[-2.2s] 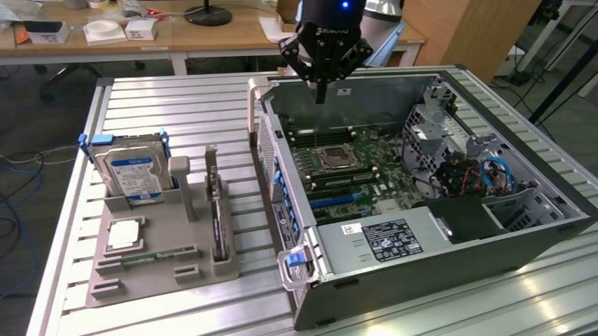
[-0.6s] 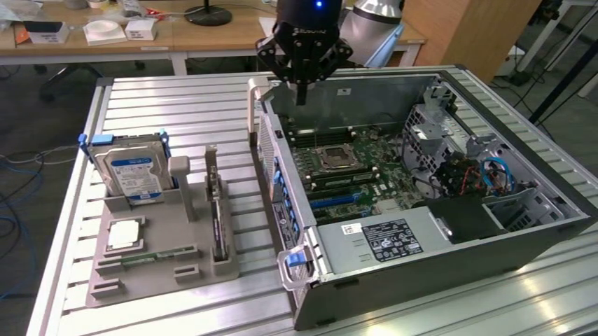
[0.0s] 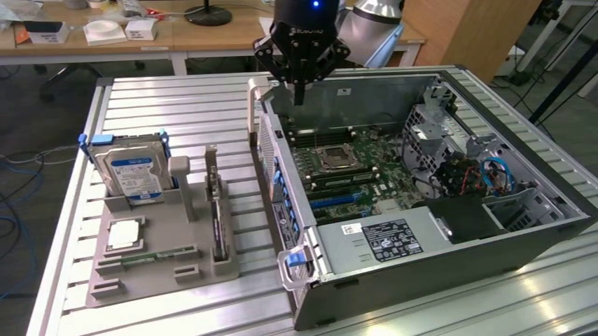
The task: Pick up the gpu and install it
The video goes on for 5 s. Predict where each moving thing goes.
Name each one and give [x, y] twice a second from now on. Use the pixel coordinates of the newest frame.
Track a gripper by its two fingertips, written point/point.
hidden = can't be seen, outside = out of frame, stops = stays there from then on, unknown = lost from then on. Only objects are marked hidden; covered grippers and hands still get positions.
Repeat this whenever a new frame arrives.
gripper: [296, 101]/[295, 101] [291, 102]/[290, 102] [285, 102]/[285, 102] [270, 103]/[270, 103] [264, 104]/[264, 104] [259, 104]/[258, 104] [250, 105]/[249, 105] [243, 106]/[243, 106] [236, 106]/[236, 106] [226, 107]/[226, 107] [219, 107]/[219, 107]

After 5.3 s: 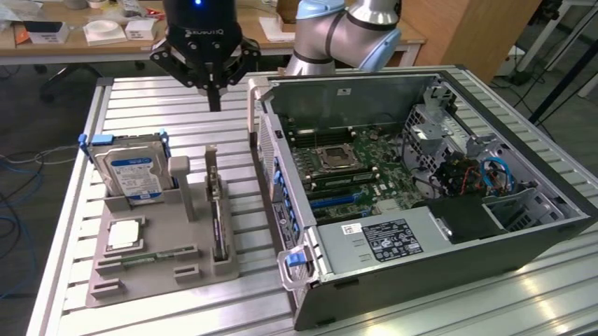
gripper: [215, 108]/[215, 108] [208, 108]/[208, 108] [208, 108]/[207, 108] [208, 108]/[207, 108] [208, 108]/[207, 108] [208, 108]/[207, 108] [212, 108]/[202, 109] [219, 107]/[196, 109] stops

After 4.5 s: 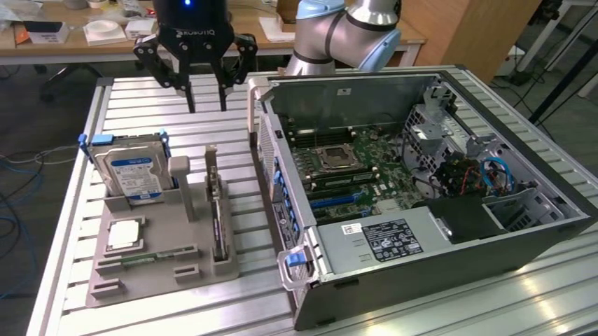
gripper: [221, 107]/[193, 109] [221, 109]/[193, 110] [222, 110]/[193, 111] [222, 110]/[193, 111] [222, 111]/[194, 113] [222, 113]/[194, 115] [223, 118]/[194, 120] [224, 122]/[195, 124] [225, 125]/[195, 127] [225, 129]/[195, 130] [225, 131]/[195, 133]

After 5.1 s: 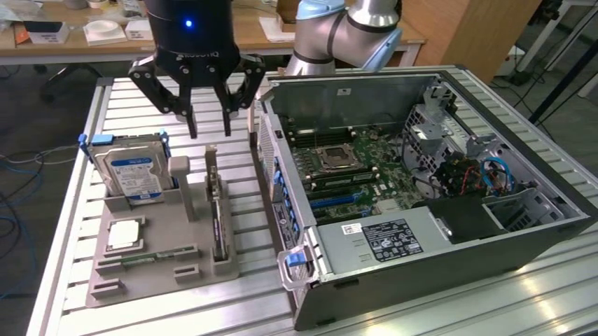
gripper: [225, 132]/[195, 134] [226, 135]/[195, 137] [226, 139]/[195, 141] [226, 142]/[195, 144] [226, 143]/[195, 145] stops

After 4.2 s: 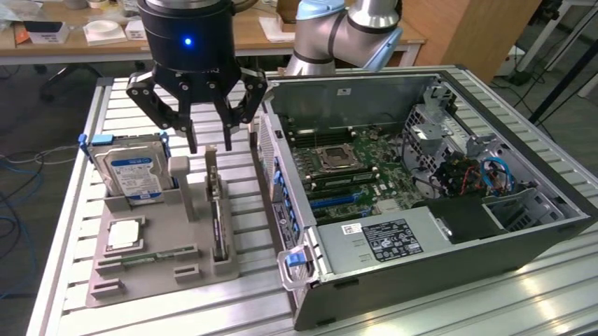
gripper: [226, 146]/[195, 148] [226, 146]/[195, 149] [226, 149]/[195, 151] [226, 152]/[196, 155] [226, 153]/[196, 155] [227, 153]/[196, 156] [227, 155]/[196, 158] [227, 157]/[197, 159] [227, 160]/[197, 163] stops

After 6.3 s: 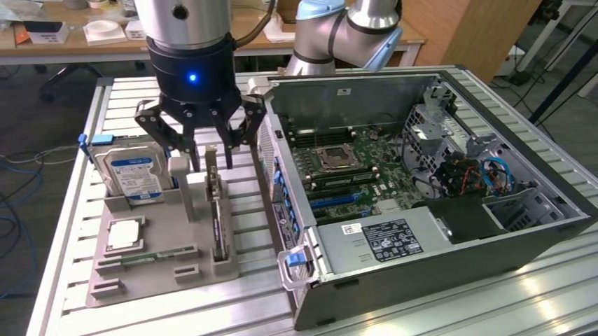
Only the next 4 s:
gripper: [228, 165]/[198, 167] [228, 167]/[199, 170] [228, 170]/[199, 172] [228, 172]/[199, 174] [228, 174]/[200, 176] [228, 174]/[200, 176] [228, 175]/[200, 177] stops

